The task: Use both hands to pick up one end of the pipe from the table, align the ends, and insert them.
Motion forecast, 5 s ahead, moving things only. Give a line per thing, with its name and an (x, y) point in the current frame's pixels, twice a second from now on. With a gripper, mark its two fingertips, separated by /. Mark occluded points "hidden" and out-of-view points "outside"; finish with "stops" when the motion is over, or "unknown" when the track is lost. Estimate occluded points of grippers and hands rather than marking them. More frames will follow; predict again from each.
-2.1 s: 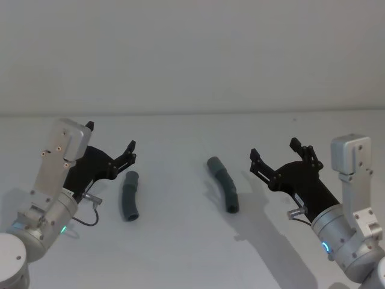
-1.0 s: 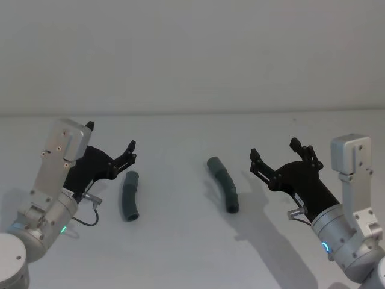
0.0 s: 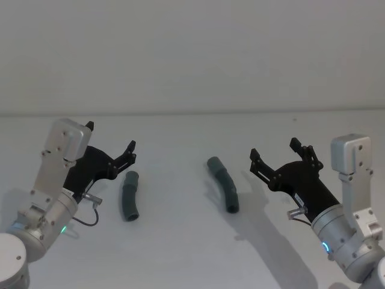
robot's left gripper: (93, 123)/(133, 143) (94, 123)/(133, 142) (95, 122)/(134, 138) (106, 136)/(143, 150) (116, 143)/(151, 159) (114, 152)/(149, 169) (112, 168)/(148, 182) (110, 177)/(146, 188) (108, 182)/(145, 192) (109, 184)/(145, 193) (113, 185)/(143, 193)

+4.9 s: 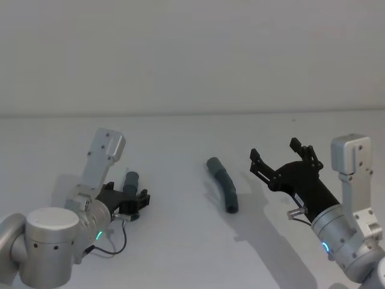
gray hose with white connector: (130, 193) (130, 193) (129, 193) (128, 193) (126, 191) (124, 189) (119, 169) (122, 117) (132, 89) (145, 85) (148, 105)
robot's left gripper: (113, 185)/(143, 193) (114, 185)/(141, 193) (116, 186)/(139, 192) (117, 187)/(137, 192) (119, 187)/(135, 192) (120, 188)/(133, 192) (114, 164)/(126, 167) (119, 108)/(130, 111) (133, 80)/(144, 85) (150, 77)/(158, 83) (158, 95)/(164, 105)
robot's right gripper: (253, 151)/(292, 139) (253, 151)/(292, 139) (253, 151)/(292, 139) (253, 151)/(292, 139) (253, 151)/(292, 139) (253, 151)/(292, 139) (253, 151)/(292, 139) (253, 151)/(292, 139) (253, 151)/(292, 140) (247, 155)/(285, 144) (228, 158)/(265, 146)

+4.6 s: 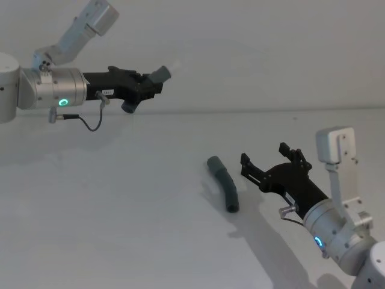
gray hose with white connector: (147, 85) (148, 110) (149, 131) (153, 134) (158, 137) (152, 146) (143, 155) (138, 162) stops
robot's left gripper: (153, 79)/(161, 86) (158, 100)/(163, 110) (155, 127)/(158, 138) (165, 120)/(168, 133) (170, 128)/(171, 141) (154, 148)/(155, 162) (147, 155)/(147, 169) stops
robot's right gripper: (243, 156)/(281, 144) (226, 159)/(262, 147) (218, 160)/(255, 148) (213, 166)/(249, 153) (211, 171)/(246, 158) (211, 177)/(247, 164) (211, 184)/(246, 170) (211, 190)/(246, 176) (204, 175)/(238, 162) (202, 170)/(235, 158) (207, 171)/(239, 161)

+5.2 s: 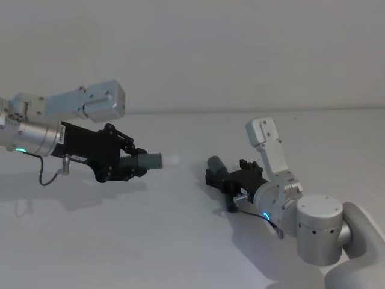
gray corrugated hose: (226, 184) (228, 183) (230, 182) (230, 182) (230, 182) (230, 182) (230, 182) (230, 182) (230, 182) (229, 180) (229, 172)
robot's right gripper: (208, 172)/(240, 161) (212, 171)/(236, 163) (219, 169)/(230, 166) (220, 169)/(229, 166) (220, 169)/(229, 166) (220, 169)/(229, 166) (220, 169)/(229, 166) (220, 169)/(229, 166) (220, 169)/(229, 166) (220, 169)/(229, 166) (214, 159)/(222, 156)

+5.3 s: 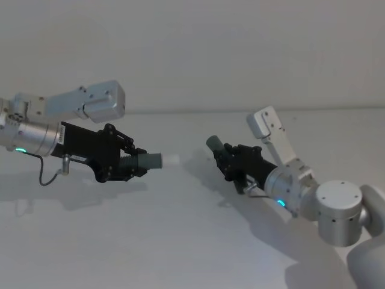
gray corrugated hose: (230, 164) (263, 168) (293, 174) (313, 181) (318, 176) (322, 170) (320, 163) (308, 153) (288, 140) (271, 134) (262, 135)
robot's right gripper: (216, 151)/(224, 146) (239, 153)/(245, 145) (274, 169)/(278, 160) (292, 178)/(295, 168) (296, 179)/(299, 169) (301, 173)/(302, 163) (305, 166)/(304, 155) (296, 160)/(295, 149) (269, 151)/(266, 140) (252, 145)/(250, 134) (245, 144)/(243, 132)

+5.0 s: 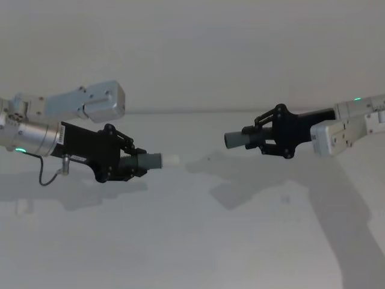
gray corrugated hose: (262, 135) (252, 140) (241, 145) (230, 149) (224, 153) (221, 155) (219, 154) (218, 157) (215, 156) (212, 155) (213, 151)
robot's right gripper: (245, 144)/(243, 132) (241, 149)/(238, 137) (228, 156)/(225, 143) (212, 158)/(209, 146) (205, 163)/(202, 151) (201, 165)/(198, 153) (201, 162)/(198, 150) (200, 167)/(197, 154) (196, 167)/(192, 154) (193, 165)/(190, 153) (194, 160)/(191, 148)

